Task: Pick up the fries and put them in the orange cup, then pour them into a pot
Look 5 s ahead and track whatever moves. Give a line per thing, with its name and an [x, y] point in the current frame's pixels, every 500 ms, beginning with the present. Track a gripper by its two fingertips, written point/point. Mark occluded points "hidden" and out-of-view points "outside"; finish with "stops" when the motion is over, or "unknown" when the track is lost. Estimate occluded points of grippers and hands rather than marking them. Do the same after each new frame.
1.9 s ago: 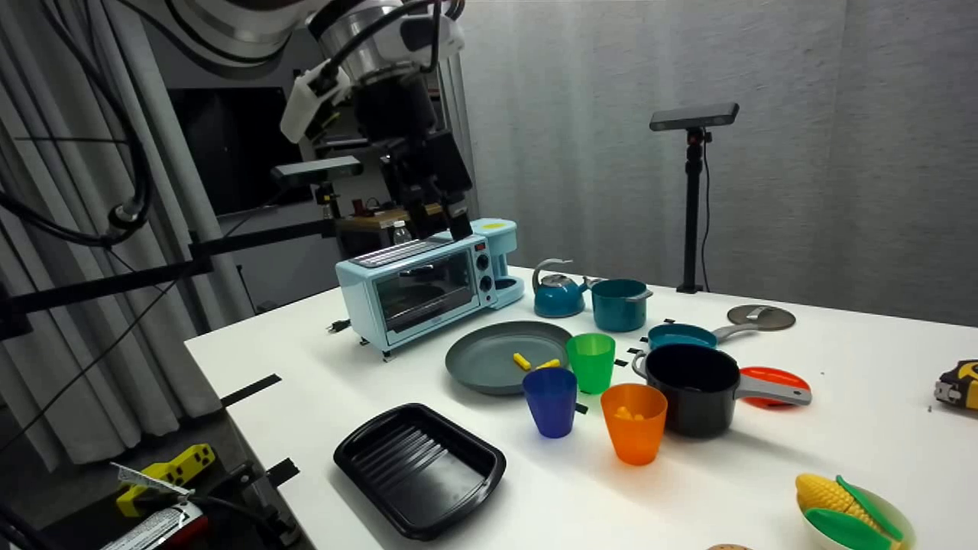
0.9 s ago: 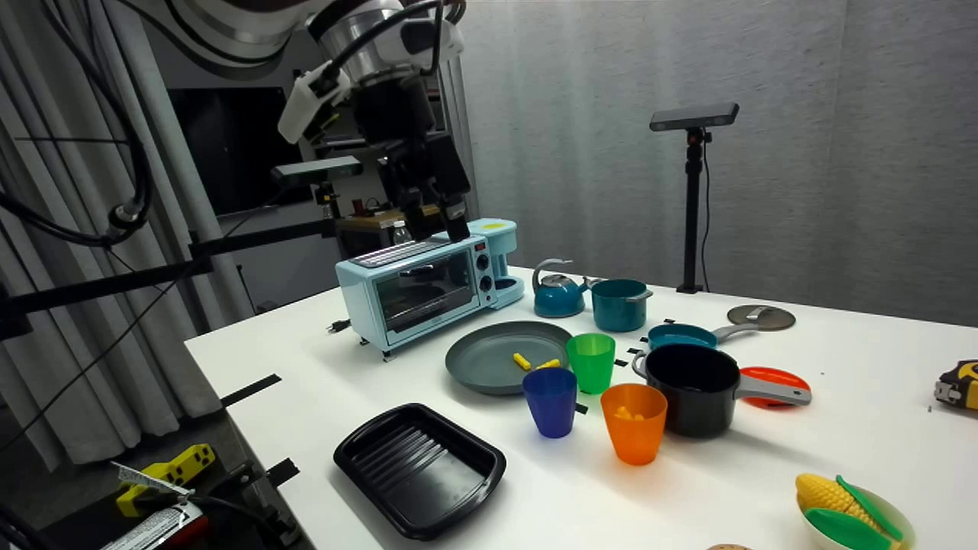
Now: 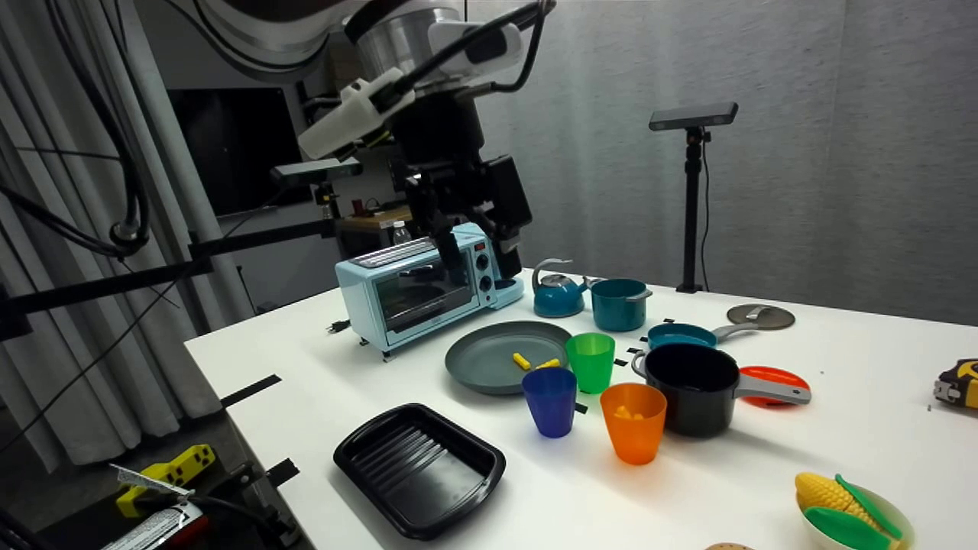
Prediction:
gripper: [510, 275]/[457, 269] [508, 274]/[455, 268] [505, 294]/[454, 289] [477, 316]/[438, 312] [479, 318]/[439, 314] [500, 330]/[459, 326] [529, 340]/[490, 335] [538, 349]/[501, 343] [550, 361]/[514, 356] [562, 363]/[525, 359] [563, 355]/[527, 351]

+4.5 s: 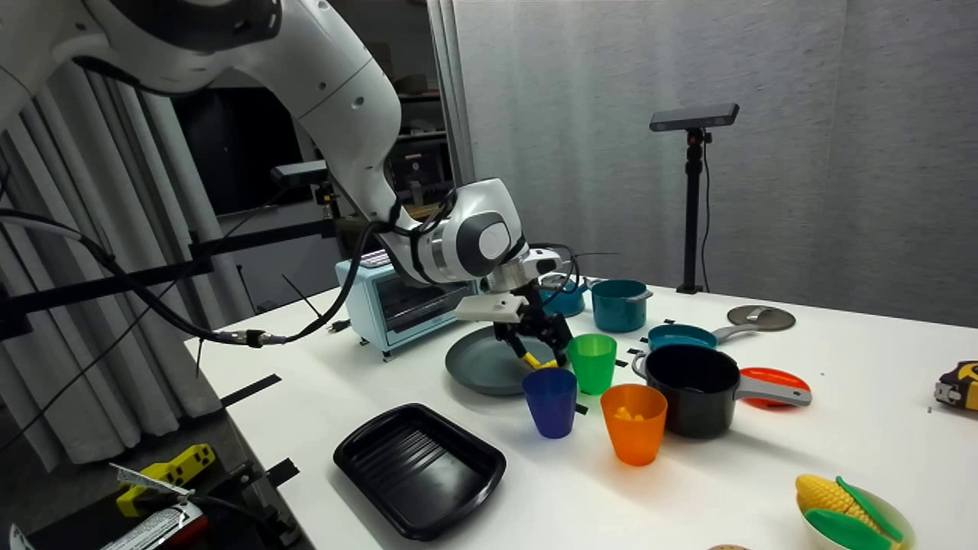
yellow toy fries: [539, 365] [543, 364] [544, 364] [544, 364] [544, 364] [544, 364] [545, 361] [552, 329] [562, 309] [574, 309] [593, 321]
gripper: [562, 363]/[525, 359] [564, 356]/[527, 352] [563, 350]/[526, 346] [564, 361]/[527, 355] [559, 365]/[533, 360] [558, 364]/[547, 362] [559, 363]/[548, 361] [566, 327]/[554, 326] [577, 297]/[565, 296] [591, 304]/[578, 303] [612, 317]/[598, 315]

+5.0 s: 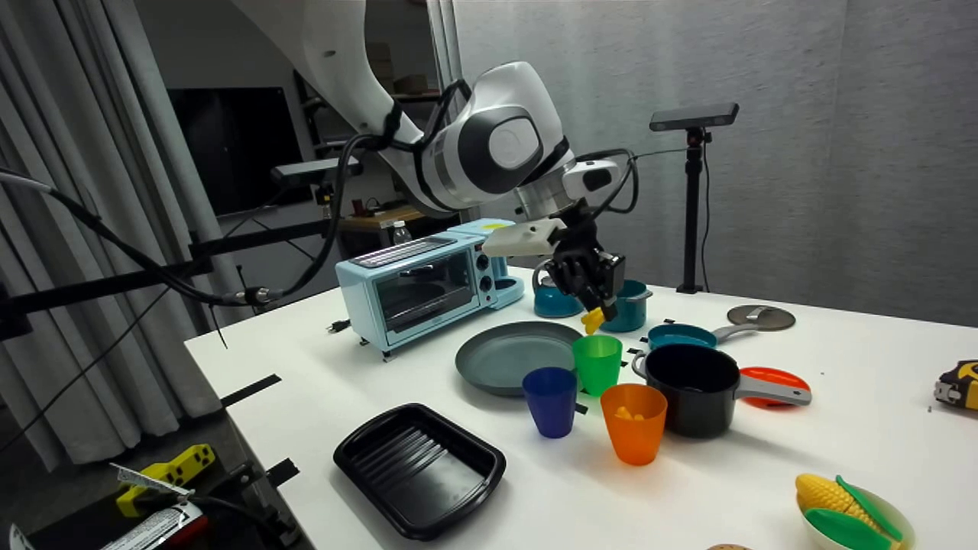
yellow toy fries: [593, 321] [613, 341] [623, 359] [621, 375] [625, 396] [631, 417] stops
gripper: [612, 317]/[598, 315] [635, 338]/[620, 335] [647, 356]/[632, 353] [644, 373]/[629, 369] [646, 383]/[630, 378] [654, 385]/[626, 376] [663, 381]/[614, 367] [651, 378]/[604, 364] [640, 366]/[594, 354] [625, 383]/[580, 368] [632, 401]/[588, 381]

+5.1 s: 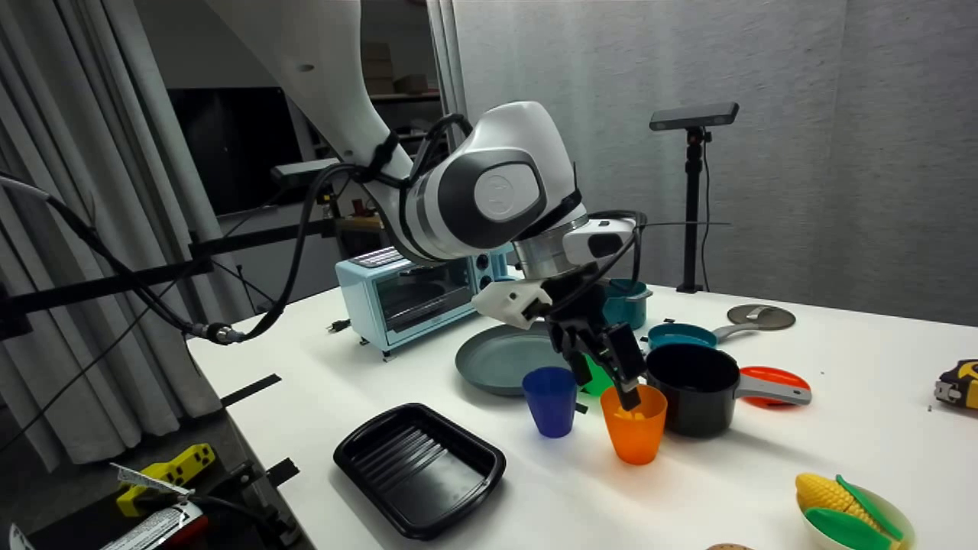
orange cup: [634, 423] [634, 423] [634, 423] [633, 420] [635, 417] [637, 391] [636, 359] [631, 332] [625, 323] [634, 319] [659, 313]
gripper: [631, 405]/[587, 383] [631, 422]/[588, 398] [642, 440]/[597, 415] [651, 425]/[605, 406] [652, 424]/[614, 407] [653, 417]/[615, 401] [654, 357]/[617, 346] [644, 334]/[609, 322] [633, 328]/[604, 309] [645, 329]/[620, 305] [662, 330]/[641, 300]

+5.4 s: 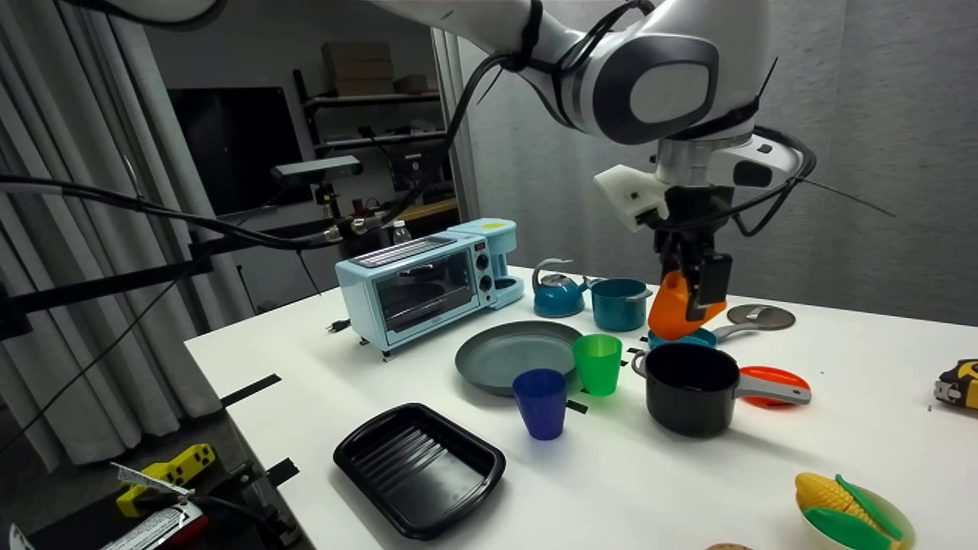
orange cup: [683, 306] [702, 286] [706, 275] [700, 269] [691, 283] [714, 287] [747, 273] [761, 255] [744, 228] [743, 212] [729, 181]
gripper: [693, 320]/[669, 290] [732, 283]/[697, 262] [724, 278]/[683, 267] [722, 272]/[677, 267] [692, 296]/[654, 289] [732, 292]/[693, 285] [762, 280]/[721, 278] [783, 255]/[740, 260] [756, 231]/[717, 240] [754, 218]/[717, 226] [738, 178]/[707, 195]

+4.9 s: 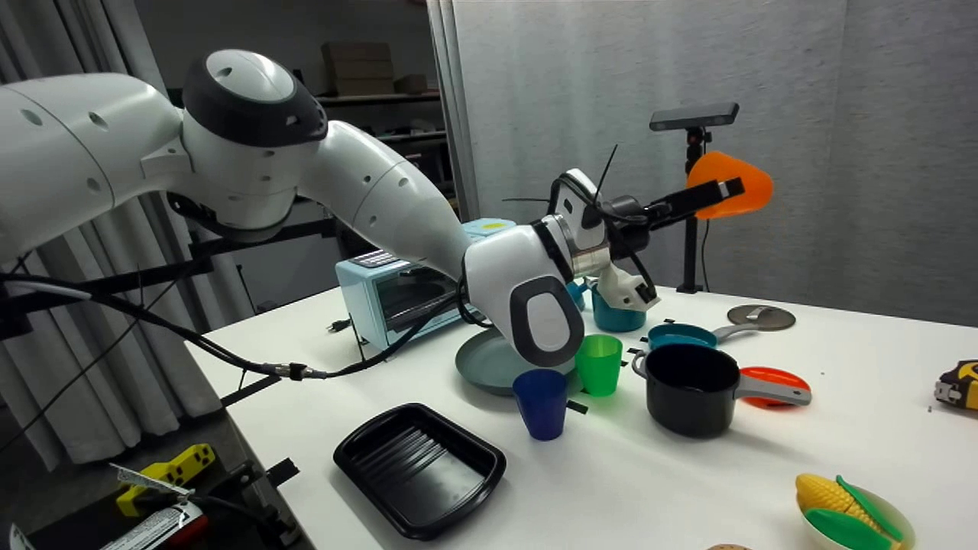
orange cup: [729, 186] [729, 165] [727, 148] [747, 144] [766, 141] [775, 124] [765, 92] [755, 84] stops
gripper: [740, 186]/[707, 201] [739, 164]/[708, 182] [738, 142]/[708, 164] [751, 117]/[720, 142] [776, 142]/[742, 156] [788, 128]/[753, 141] [772, 80]/[740, 102] [768, 74]/[738, 93] [775, 64]/[745, 77] [767, 72]/[738, 86] [762, 81]/[733, 96]

